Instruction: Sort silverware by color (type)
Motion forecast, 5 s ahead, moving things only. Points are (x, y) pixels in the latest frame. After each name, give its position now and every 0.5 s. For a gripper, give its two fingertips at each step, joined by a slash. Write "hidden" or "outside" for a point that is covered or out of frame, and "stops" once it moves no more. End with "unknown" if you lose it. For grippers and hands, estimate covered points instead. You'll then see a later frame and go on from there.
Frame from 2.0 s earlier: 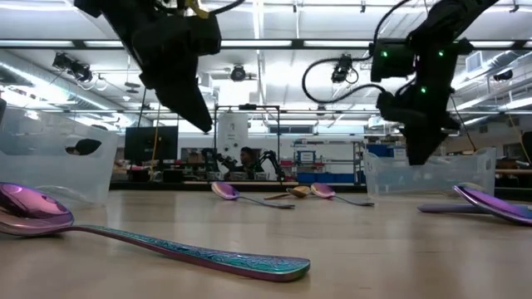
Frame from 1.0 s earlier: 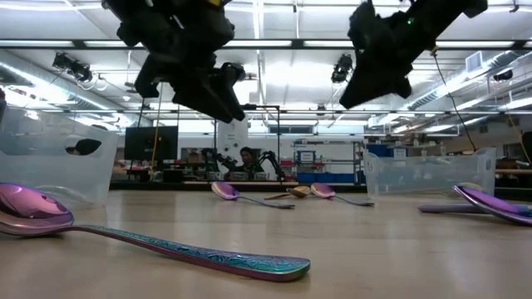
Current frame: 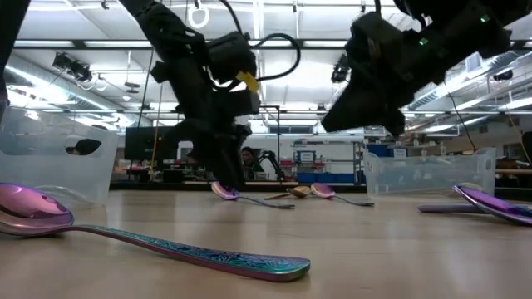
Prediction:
iridescent spoon: (245, 197) (245, 197) (246, 198) (248, 193) (251, 185) (252, 182) (253, 179) (256, 176) (259, 172) (255, 166) (249, 157)
robot's left gripper: (242, 186)/(234, 189) (240, 204)/(229, 208) (232, 210)/(230, 210) (233, 184)/(232, 185) (228, 183)/(227, 183) (228, 183)/(228, 183) (234, 180)/(234, 180) (247, 175)/(247, 175) (259, 168)/(257, 168) (261, 162)/(256, 161) (249, 169)/(244, 169)
robot's right gripper: (322, 126)/(326, 132) (312, 154)/(315, 160) (315, 150)/(318, 157) (314, 130)/(317, 137) (319, 90)/(320, 96) (321, 157)/(322, 161) (302, 166)/(306, 174) (311, 178)/(313, 181) (315, 183)/(315, 183) (310, 177)/(310, 178) (303, 168)/(303, 168)

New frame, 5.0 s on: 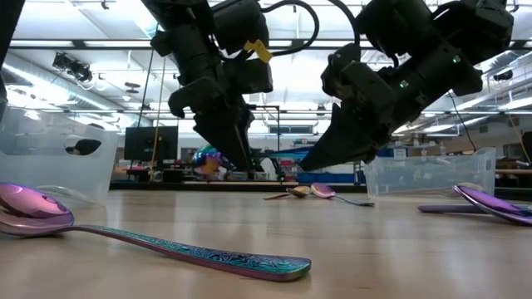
iridescent spoon: (249, 157) (245, 150) (219, 152) (174, 105) (128, 58) hidden hidden hidden hidden hidden hidden
robot's left gripper: (249, 169)/(244, 169) (242, 171)/(242, 171) (205, 173)/(205, 173) (178, 134)/(178, 134) (131, 85)/(131, 85) outside outside outside outside outside outside
robot's right gripper: (303, 168)/(303, 168) (297, 160)/(298, 162) (289, 123)/(288, 137) (281, 110)/(281, 122) (272, 103)/(275, 112) (272, 108)/(275, 116) stops

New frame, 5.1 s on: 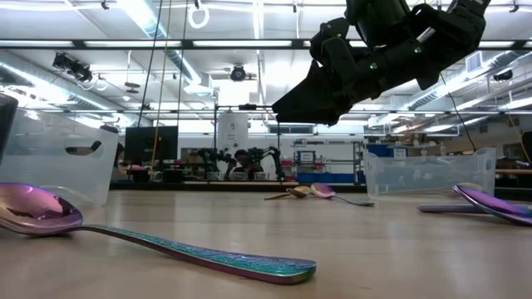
robot's left gripper: outside outside outside outside outside (86, 93)/(65, 84) (97, 135)/(76, 127) (129, 144)/(105, 136) (138, 200)/(81, 205) (112, 236)/(69, 249) (93, 253)/(87, 255)
robot's right gripper: (273, 109)/(276, 120) (273, 109)/(276, 119) (273, 109)/(276, 119) (273, 109)/(276, 119) (275, 103)/(277, 119) (283, 107)/(286, 121) (295, 132)/(301, 142) (316, 128)/(322, 137) (342, 125)/(345, 129) (347, 129)/(348, 133) (354, 127)/(352, 131)

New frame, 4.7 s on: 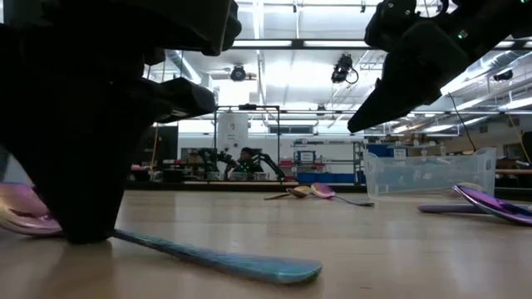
iridescent spoon: (145, 238) (147, 234) (172, 172) (183, 64) (107, 10) (64, 10) (35, 20) hidden hidden hidden hidden
robot's left gripper: (97, 242)/(84, 246) (107, 233)/(102, 234) (137, 181)/(133, 182) (151, 67)/(147, 66) (60, 15)/(55, 14) outside outside outside outside outside outside
robot's right gripper: (350, 128)/(350, 132) (354, 128)/(353, 131) (357, 132)/(356, 135) (357, 131)/(356, 135) (358, 129)/(354, 133) (353, 120)/(348, 125) (357, 120)/(350, 126) (366, 119)/(355, 124) (365, 117)/(355, 123) (365, 117)/(355, 123) (375, 132)/(364, 139)

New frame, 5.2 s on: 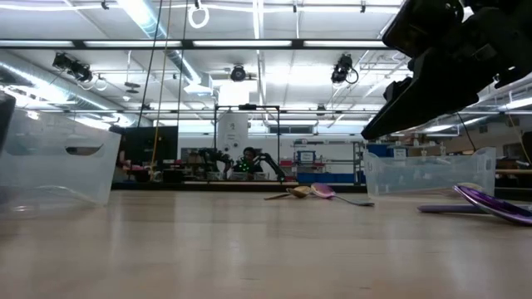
iridescent spoon: hidden hidden hidden hidden (42, 147) (58, 149) hidden hidden hidden hidden hidden
iridescent spoon: (501, 208) (501, 208) (501, 208) (501, 208) (501, 208) (501, 208) (501, 208) (501, 208) (496, 206) (482, 201) (468, 196)
robot's left gripper: outside outside outside outside outside outside outside outside (1, 79)/outside (29, 86)/(16, 86) (61, 87)/(49, 88)
robot's right gripper: (375, 132)/(363, 138) (372, 128)/(361, 135) (369, 125)/(359, 132) (375, 129)/(364, 136) (403, 124)/(389, 136) (472, 123)/(454, 139) outside outside outside outside (530, 229)/(530, 229)

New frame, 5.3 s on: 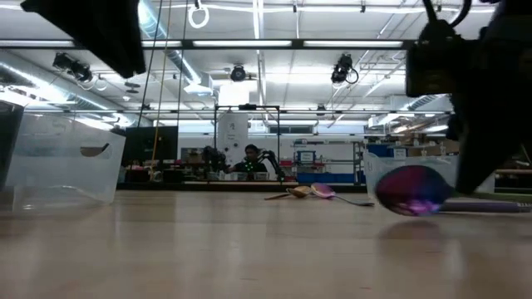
iridescent spoon: (460, 194) (441, 191) (420, 180) (401, 170) (384, 165) (368, 161) (303, 124) (228, 42) hidden hidden hidden
robot's left gripper: (138, 71)/(126, 76) (212, 80)/(200, 85) (282, 123)/(284, 127) (310, 128)/(320, 130) (305, 133)/(308, 135) (295, 135)/(295, 135) (217, 102)/(217, 102) outside outside outside outside
robot's right gripper: (460, 194)/(460, 194) (436, 192)/(436, 192) (399, 175)/(399, 175) (373, 159)/(373, 159) (360, 147)/(360, 147) (351, 128)/(352, 138) (350, 77)/(349, 93) (345, 71)/(344, 83) (344, 69)/(343, 82) (343, 78)/(342, 90) (342, 77)/(341, 89)

